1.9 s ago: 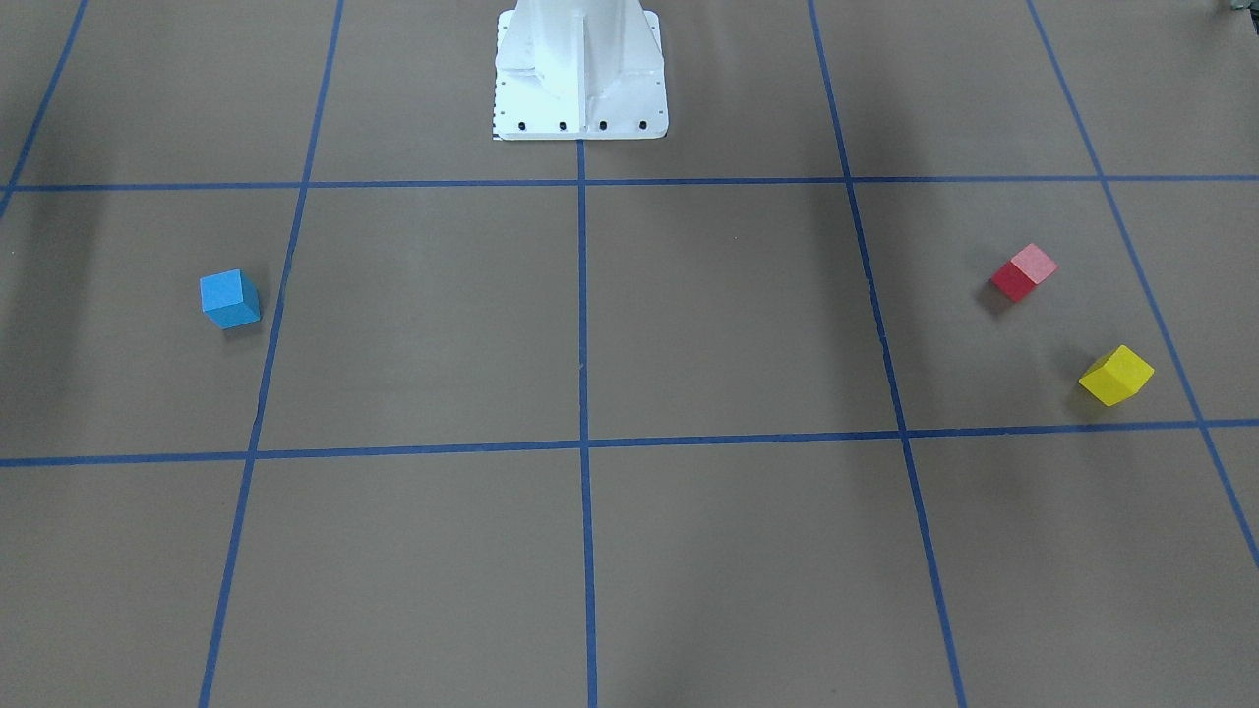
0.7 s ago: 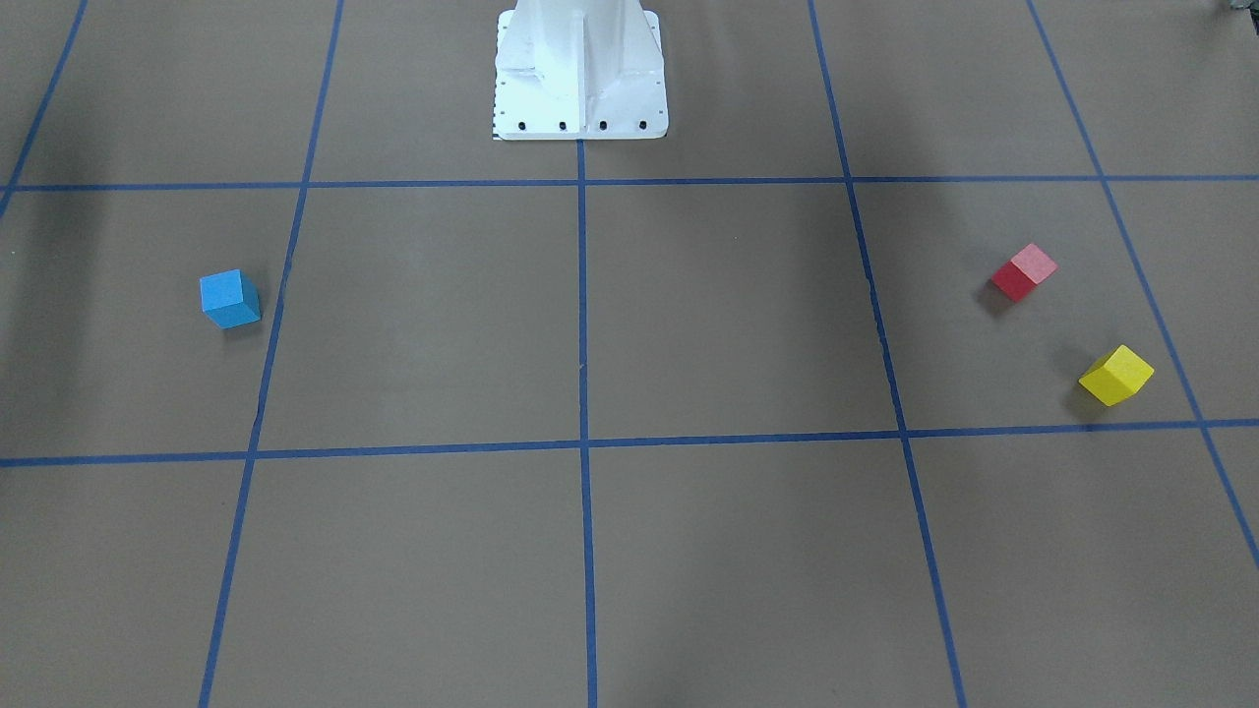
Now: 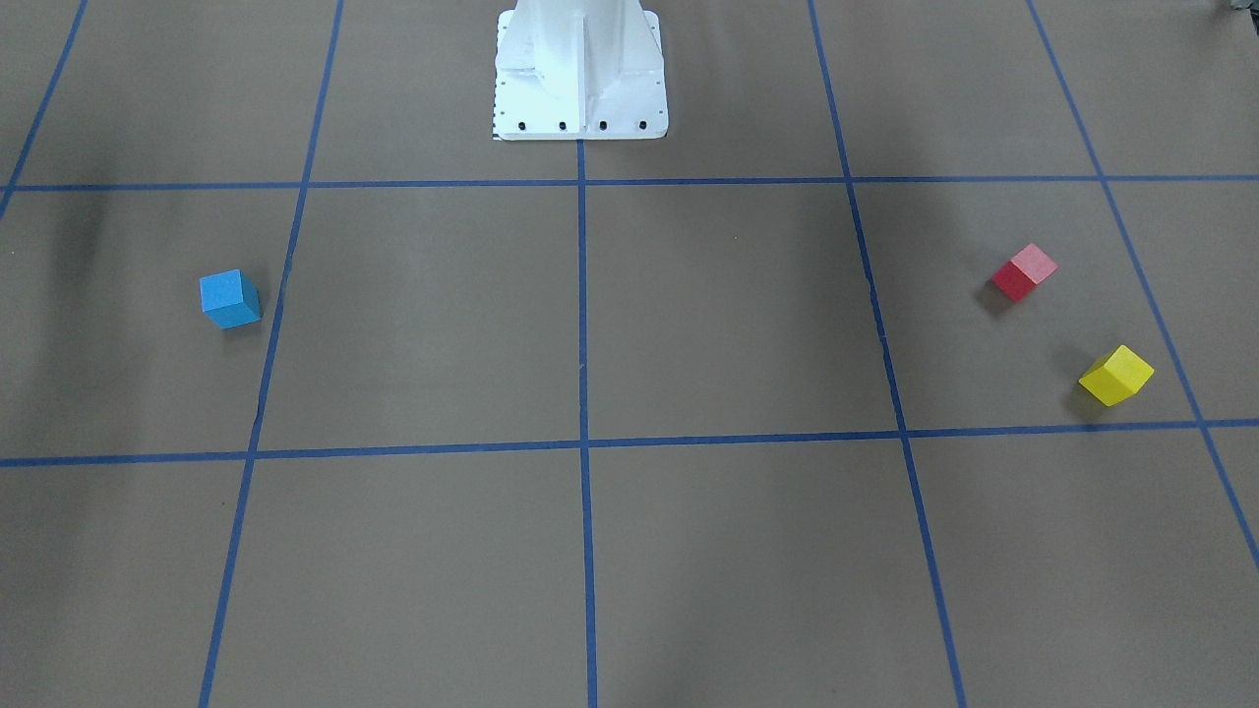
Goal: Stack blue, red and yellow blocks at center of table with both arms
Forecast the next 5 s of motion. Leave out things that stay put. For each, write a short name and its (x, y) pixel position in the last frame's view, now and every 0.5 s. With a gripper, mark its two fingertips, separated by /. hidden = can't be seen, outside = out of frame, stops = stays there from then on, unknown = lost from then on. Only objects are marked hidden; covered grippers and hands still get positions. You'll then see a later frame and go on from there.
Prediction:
blue block: (230, 299) (230, 299) (230, 299) (233, 299) (257, 303) (391, 320) (508, 333) (542, 327) (577, 321) stops
robot's left gripper: outside outside outside outside outside outside outside outside outside outside outside/(1236, 202)
robot's right gripper: outside (134, 288)/(56, 311) (238, 288)/(165, 302) (262, 286)/(197, 300) (268, 297)/(228, 308) (383, 318)/(341, 327) (547, 327)/(506, 329) (597, 317)/(559, 317) (623, 307)/(556, 310) (594, 327)/(516, 334) (336, 360)/(238, 381)

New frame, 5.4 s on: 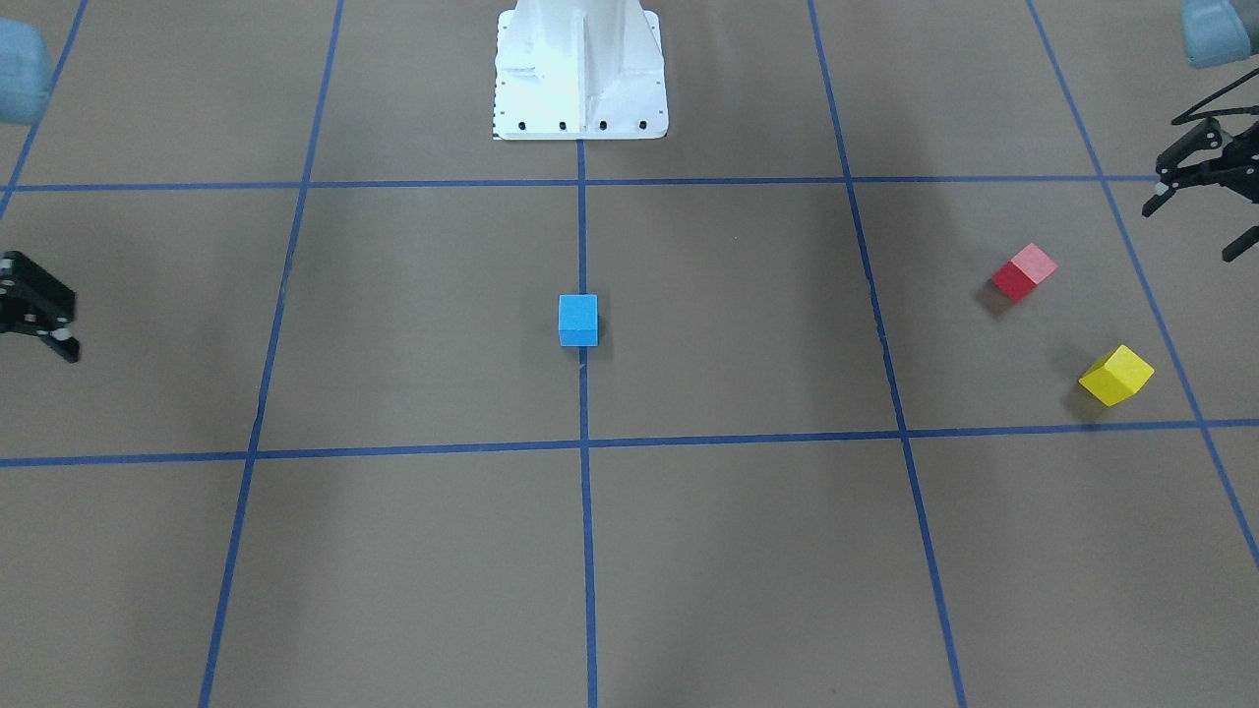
red block: (1023, 271) (1023, 271) (1018, 271) (1012, 271) (1006, 271) (954, 283) (871, 293) (693, 282) (635, 287) (578, 292) (574, 296)
robot's left gripper: (1226, 256)/(1151, 215) (1147, 264)/(1080, 223) (1086, 285)/(1027, 246) (1053, 285)/(1001, 246) (1026, 285)/(995, 260) (977, 286)/(946, 262) (871, 313)/(834, 294) (697, 286)/(655, 276) (594, 295)/(552, 291) stops
robot's right gripper: (75, 361)/outside outside outside stops

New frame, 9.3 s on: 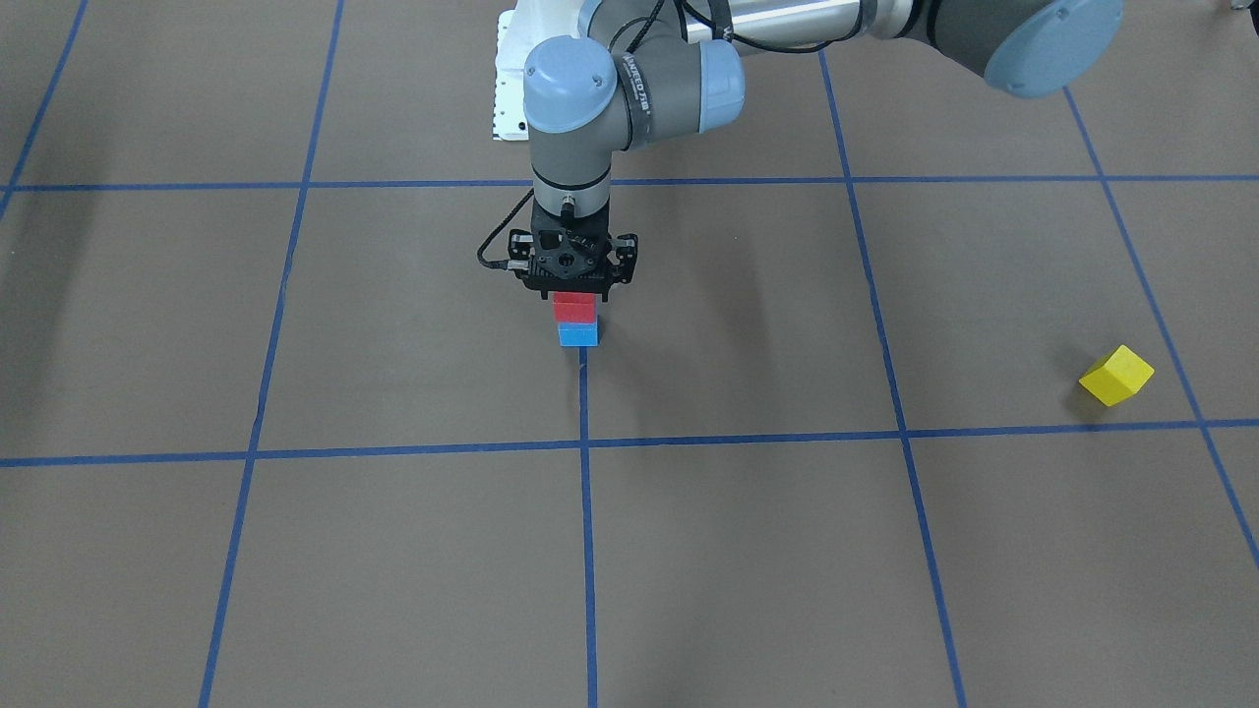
yellow block: (1115, 376) (1115, 376) (1115, 376) (1115, 376) (1115, 376) (1115, 376) (1111, 375) (1103, 375) (1094, 374) (916, 337) (729, 298)
robot's left gripper: (602, 301)/(549, 298) (633, 295)/(560, 286) (825, 302)/(749, 278) (1066, 343)/(992, 304) (1152, 382)/(1087, 336) (1163, 389)/(1101, 345) (1164, 394)/(1102, 352) (1145, 393)/(1105, 367) (1113, 380)/(1073, 358) (986, 337)/(940, 322) (763, 293)/(716, 287)

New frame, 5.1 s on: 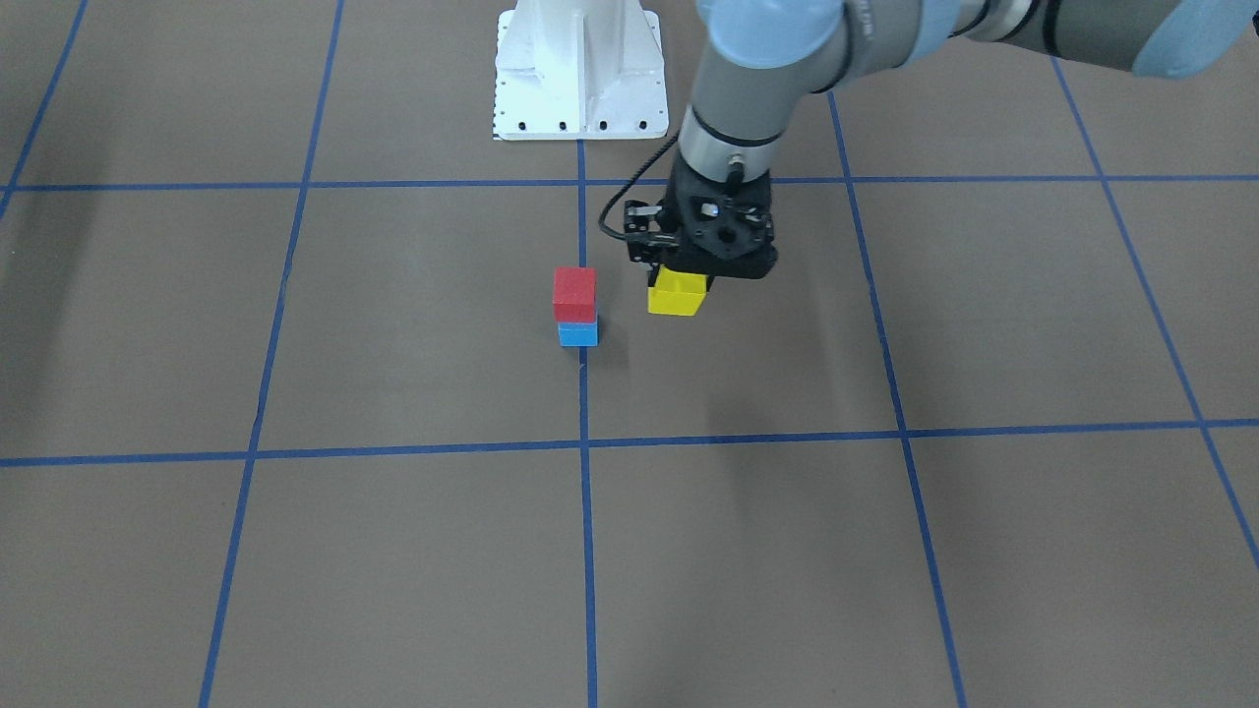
yellow block: (679, 287) (637, 281) (595, 275) (573, 271) stops
robot's left gripper: (707, 288)/(660, 284) (602, 277)/(557, 277) (597, 274)/(553, 274) (595, 273)/(552, 273) (594, 273)/(551, 273) (597, 272)/(545, 271) (607, 263)/(531, 260) (716, 232)/(635, 217) (1003, 234)/(917, 206) outside/(1175, 199) outside

